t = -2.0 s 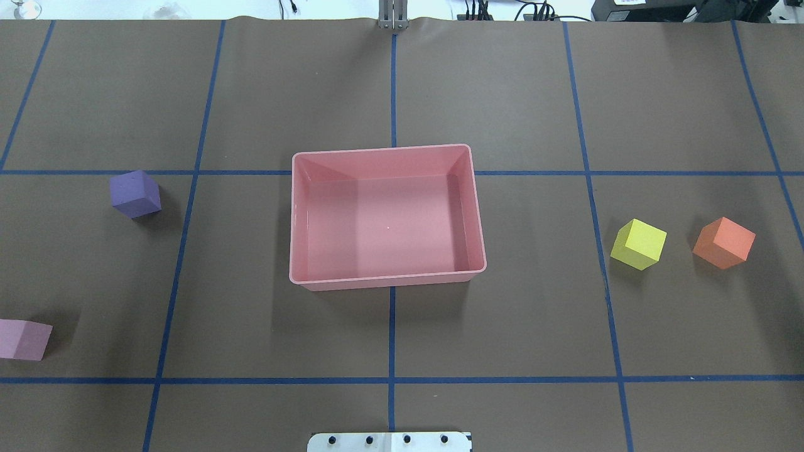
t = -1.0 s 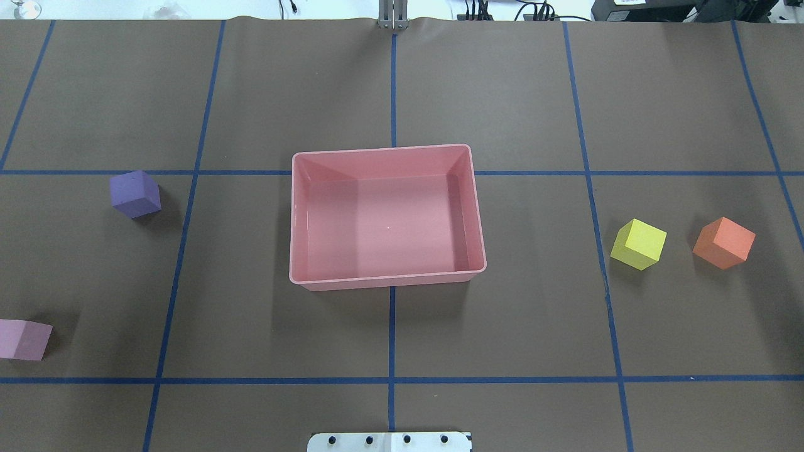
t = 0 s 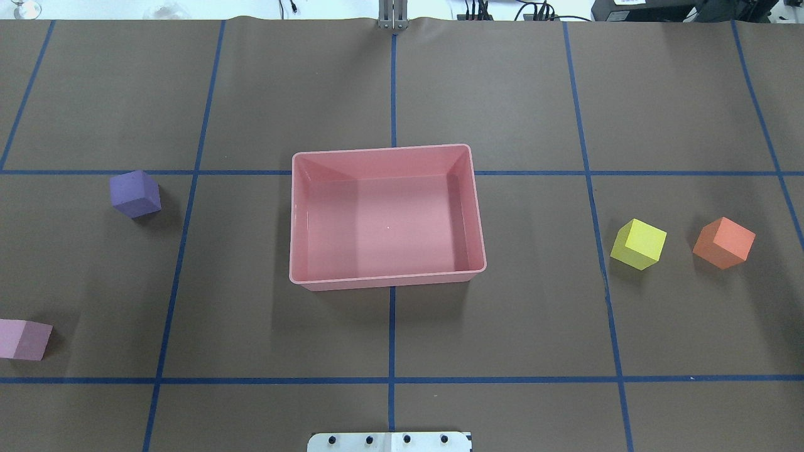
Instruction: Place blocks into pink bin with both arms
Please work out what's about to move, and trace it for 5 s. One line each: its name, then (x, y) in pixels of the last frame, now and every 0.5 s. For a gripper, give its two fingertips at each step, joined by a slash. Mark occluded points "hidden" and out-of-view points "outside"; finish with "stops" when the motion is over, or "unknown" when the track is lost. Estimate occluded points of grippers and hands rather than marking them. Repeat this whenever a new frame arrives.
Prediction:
light pink block: (23, 339) (23, 339) (23, 339) (23, 339) (23, 339) (23, 339) (23, 339) (23, 338) (25, 332) (49, 283) (132, 215)
robot's left gripper: outside outside outside outside outside/(13, 312) outside/(28, 328) outside/(33, 341) outside/(34, 344) (4, 334)/(33, 339) (25, 288)/(54, 289) (113, 216)/(143, 208)
robot's right gripper: outside outside outside outside outside outside outside outside outside outside (793, 146)/outside

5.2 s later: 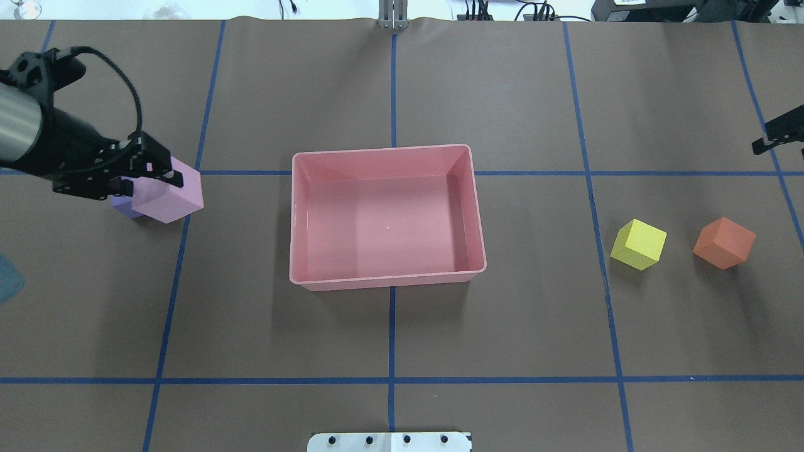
light pink block: (167, 191) (241, 181) (295, 186) (312, 190) (317, 192) (320, 196) (322, 201) (324, 207) (337, 214) (355, 221) (385, 241)
yellow block: (638, 244) (638, 244) (638, 244) (642, 250) (648, 258) (651, 262) (649, 264) (646, 267) (649, 257) (655, 242) (631, 201)
robot's left gripper: (150, 197)/(181, 185) (227, 184)/(258, 168) (283, 190)/(314, 173) (301, 192)/(332, 175) (302, 194)/(332, 177) (302, 197)/(333, 181) (304, 204)/(334, 188) (306, 208)/(336, 192) (312, 216)/(342, 201) (337, 220)/(368, 206) (335, 221)/(386, 198)
robot's right gripper: (756, 150)/(802, 155) (673, 176)/(717, 188) (639, 202)/(684, 215) (629, 223)/(674, 235) (627, 237)/(672, 248) (620, 240)/(666, 250) (617, 250)/(662, 260) (618, 261)/(663, 269) (632, 268)/(664, 273) (636, 242)/(667, 249) (626, 197)/(656, 208)

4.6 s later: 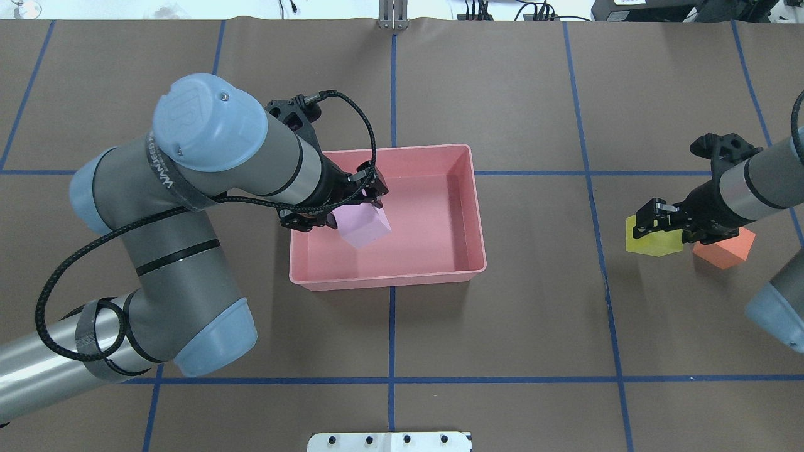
light pink block: (362, 223) (392, 246) (404, 255) stops
yellow block: (655, 235) (624, 191) (562, 164) (492, 168) (439, 180) (392, 194) (351, 207) (351, 214) stops
robot's left gripper: (340, 221)/(376, 204) (334, 218)/(385, 194) (292, 170)/(343, 148) (184, 126)/(239, 119) (87, 121)/(144, 124) (67, 142)/(122, 143) (85, 159)/(138, 153) (108, 179)/(158, 172) (112, 185)/(161, 179) (106, 190)/(155, 185) (107, 191)/(152, 186)
robot's right gripper: (635, 233)/(666, 241) (617, 187)/(646, 198) (537, 157)/(569, 171) (468, 163)/(501, 175) (405, 177)/(439, 186) (354, 195)/(387, 202) (333, 205)/(366, 211) (318, 199)/(368, 210) (306, 193)/(358, 205) (304, 186)/(356, 199) (305, 181)/(357, 194)

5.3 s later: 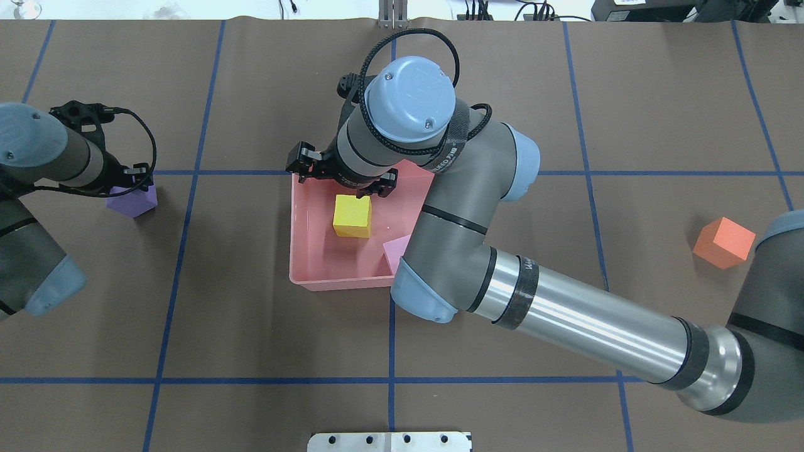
purple block: (131, 196) (125, 187) (158, 168) (220, 147) (307, 154) (365, 170) (389, 182) (412, 193) (417, 200) (426, 203) (442, 201)
robot's left gripper: (113, 190)/(146, 187) (105, 181)/(138, 177) (134, 164)/(166, 158) (200, 149)/(229, 135) (290, 152)/(319, 133) (351, 179)/(380, 162) (375, 192)/(403, 176) (389, 193)/(416, 177) (393, 199)/(421, 184) (395, 203)/(427, 186) (390, 207)/(437, 181)
robot's right gripper: (304, 178)/(357, 192) (314, 149)/(367, 166) (399, 64)/(453, 93) (552, 43)/(604, 63) (669, 84)/(720, 84) (725, 139)/(772, 129) (741, 167)/(777, 143) (722, 199)/(751, 171) (716, 220)/(742, 192) (716, 233)/(741, 205) (721, 243)/(748, 216)

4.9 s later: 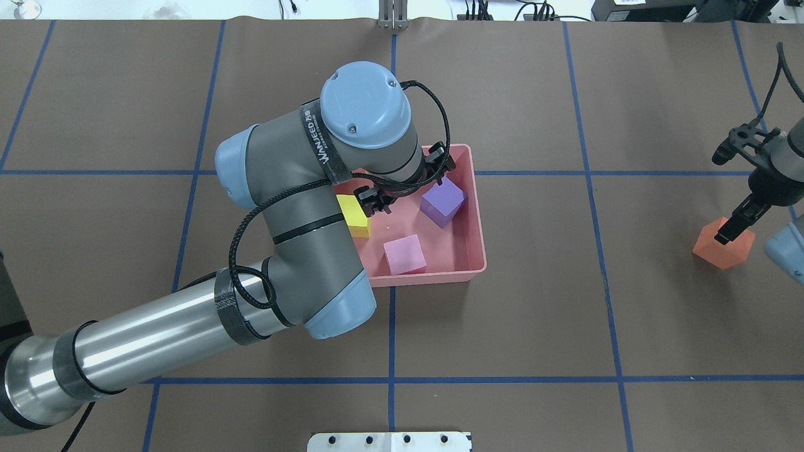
robot's left gripper: (390, 207)/(436, 182) (390, 204)/(437, 178) (388, 199)/(435, 173) (387, 196)/(434, 170) (383, 179)/(431, 150) (377, 170)/(426, 142) (364, 175)/(412, 147) (359, 177)/(407, 149) stops
robot's right gripper: (720, 240)/(747, 214) (721, 249)/(747, 224) (717, 255)/(742, 230) (713, 256)/(730, 239) (725, 237)/(736, 227) (747, 212)/(747, 212) (737, 221)/(750, 209) (734, 237)/(757, 208) (724, 253)/(745, 224) (720, 262)/(741, 233) (714, 260)/(730, 239)

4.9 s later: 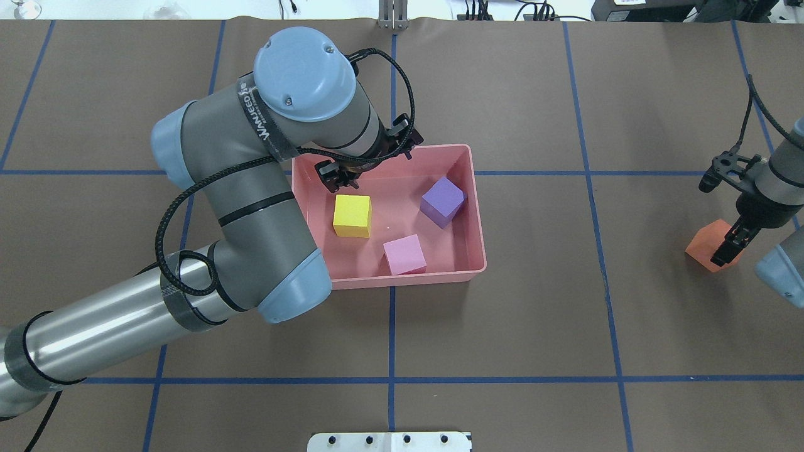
orange block: (716, 246) (703, 215) (643, 151) (541, 142) (454, 173) (431, 185) (407, 197) (391, 206) stops
robot's left gripper: (358, 182)/(406, 155) (316, 171)/(369, 154) (171, 131)/(228, 137) (7, 105)/(66, 124) outside outside outside outside outside outside outside
robot's right gripper: (716, 263)/(734, 238) (701, 231)/(719, 217) (632, 162)/(658, 157) (523, 151)/(555, 149) (435, 184)/(468, 183) (402, 183)/(457, 184) (485, 157)/(541, 155) (642, 148)/(694, 134) outside outside outside

